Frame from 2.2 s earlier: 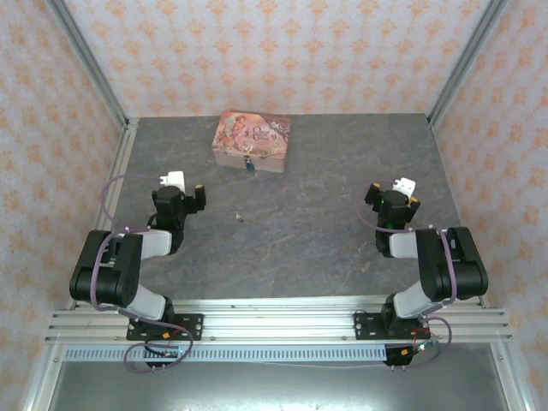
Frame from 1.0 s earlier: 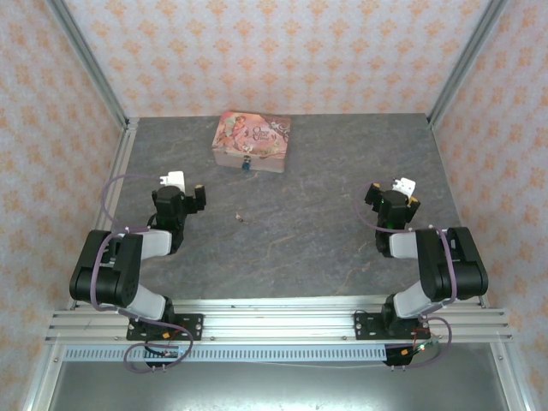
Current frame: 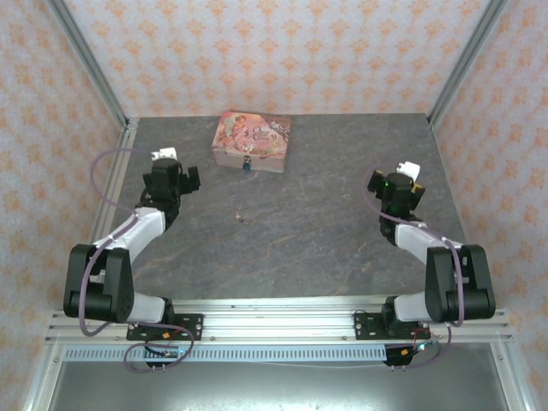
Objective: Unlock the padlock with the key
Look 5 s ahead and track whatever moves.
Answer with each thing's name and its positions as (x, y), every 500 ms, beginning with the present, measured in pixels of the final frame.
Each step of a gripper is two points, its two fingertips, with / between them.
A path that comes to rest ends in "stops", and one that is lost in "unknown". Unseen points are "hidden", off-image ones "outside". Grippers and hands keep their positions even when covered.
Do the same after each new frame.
small keys on a ring: (241, 219) (241, 219) (241, 219) (241, 219) (241, 219) (241, 219) (239, 220) (239, 219) (239, 217) (242, 215) (252, 194)
robot's left gripper: (158, 175)/(189, 170) (173, 204)/(193, 195) (210, 235)/(222, 226) (232, 219)/(240, 213) (233, 217)/(242, 211) (234, 218)/(241, 213) (235, 219)/(239, 216) (235, 219)/(237, 218) (238, 214)/(238, 214) (239, 211)/(239, 211) (242, 184)/(242, 184)
robot's right gripper: (382, 174)/(412, 185) (377, 163)/(402, 176) (318, 192)/(338, 197) (312, 205)/(330, 209) (316, 213)/(335, 216) (317, 215)/(336, 218) (317, 215)/(336, 218) (318, 217)/(337, 220) (318, 216)/(338, 220) (318, 217)/(337, 221) (318, 174)/(336, 181)

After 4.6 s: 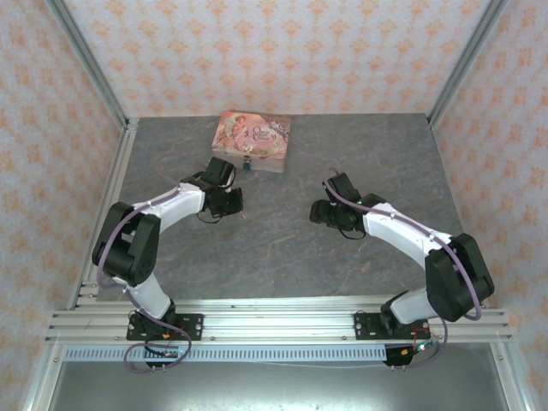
small keys on a ring: (242, 214) (255, 189) (266, 175) (274, 178) (277, 179) (278, 175) (281, 172) (294, 167) (301, 166) hidden hidden
robot's left gripper: (238, 208)/(238, 208) (245, 181)/(245, 181) (267, 163)/(267, 163) (272, 173)/(272, 173) (274, 173)/(274, 173) (277, 172)/(277, 172) (271, 166)/(274, 167) (227, 157)/(237, 155) (196, 155)/(209, 150) (197, 150)/(209, 145) (204, 147)/(213, 140)
robot's right gripper: (316, 214)/(335, 219) (319, 164)/(336, 171) (292, 150)/(302, 156) (276, 152)/(282, 157) (276, 160)/(280, 164) (277, 165)/(278, 167) (280, 164)/(280, 164) (302, 158)/(302, 158) (312, 153)/(312, 153) (311, 148)/(311, 148) (296, 140)/(296, 140)

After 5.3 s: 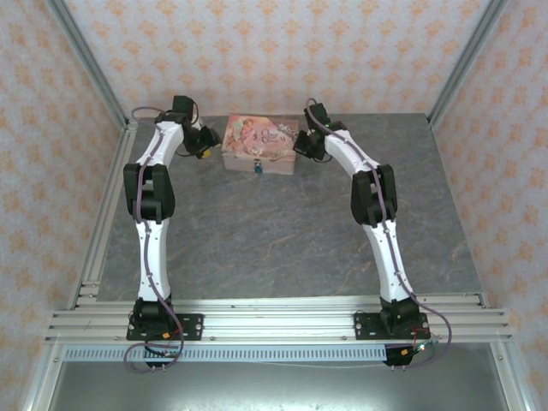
pink illustrated box: (260, 145) (275, 172) (277, 182) stops
small blue padlock: (258, 169) (271, 199) (276, 210) stops
small keys on a ring: hidden hidden (325, 184) (320, 169) (298, 154) (296, 151) stops
robot's left gripper: (211, 152)/(220, 146) (223, 179)/(233, 173) (217, 186)/(230, 182) (235, 158)/(246, 156) (276, 147)/(281, 147) (284, 143)/(286, 141) (293, 147)/(296, 145) (293, 146)/(295, 143) (290, 142)/(291, 140) (292, 145)/(293, 144) (291, 148)/(292, 147)
robot's right gripper: (300, 151)/(300, 151) (317, 180)/(317, 180) (331, 178)/(331, 178) (323, 159)/(323, 159) (300, 141)/(300, 141) (296, 132)/(296, 132) (295, 132)/(295, 132) (294, 135)/(294, 135) stops

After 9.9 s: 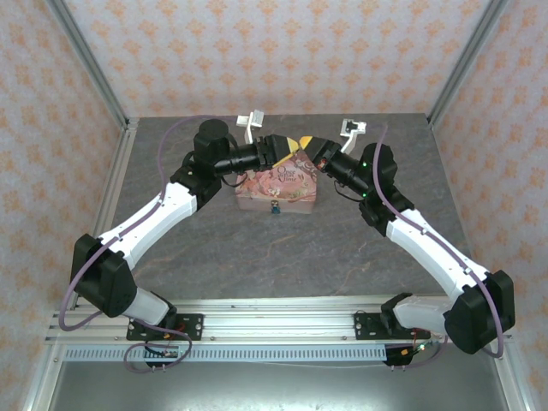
pink illustrated box: (277, 182) (277, 182) (277, 182) (277, 182) (277, 182) (277, 182) (277, 179) (277, 175) (277, 172) stops
small keys on a ring: (299, 151) (297, 151) (298, 151) (296, 153) (284, 158) hidden hidden hidden hidden hidden hidden
robot's left gripper: (293, 150)/(297, 146) (294, 148)/(297, 145) (295, 148)/(297, 146) (296, 149)/(296, 149) (270, 155)/(270, 155) (226, 193)/(226, 193) (213, 219)/(213, 219) (214, 221)/(214, 221) (218, 220)/(218, 220) (219, 220)/(219, 220) (222, 220)/(222, 220)
robot's right gripper: (302, 140)/(302, 140) (301, 141)/(301, 141) (301, 140)/(301, 140) (301, 139)/(301, 139) (304, 148)/(313, 156) (269, 204)/(284, 207) (266, 212)/(279, 213) (268, 204)/(282, 205) (272, 200)/(280, 201) (271, 200)/(277, 200) (265, 202)/(280, 202)

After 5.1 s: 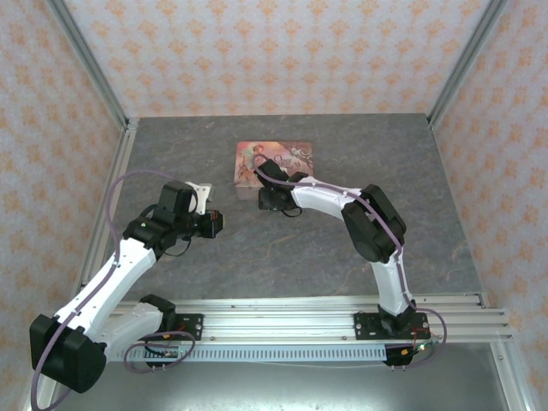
small blue padlock: hidden hidden hidden hidden hidden (267, 191) (266, 188) (268, 185) (270, 181) (274, 180) (275, 180)
small keys on a ring: hidden hidden hidden hidden (235, 229) (248, 216) (252, 205) (256, 201) (260, 195) (265, 190) (267, 187)
robot's left gripper: (223, 220)/(223, 220) (223, 222)/(223, 222) (223, 222)/(223, 222) (222, 225)/(222, 225) (231, 229)/(231, 229) (244, 215)/(244, 215) (247, 207)/(247, 207) (251, 205)/(251, 205) (257, 199)/(257, 199) (261, 194)/(261, 194) (264, 188)/(264, 188)
robot's right gripper: (266, 201)/(280, 201) (266, 194)/(278, 194) (266, 194)/(276, 194) (269, 193)/(273, 193) (265, 195)/(268, 195) (268, 191)/(271, 192) (267, 187)/(269, 188) (272, 182)/(274, 183) (272, 180)/(274, 182) (277, 178)/(279, 180) (277, 178)/(279, 180)

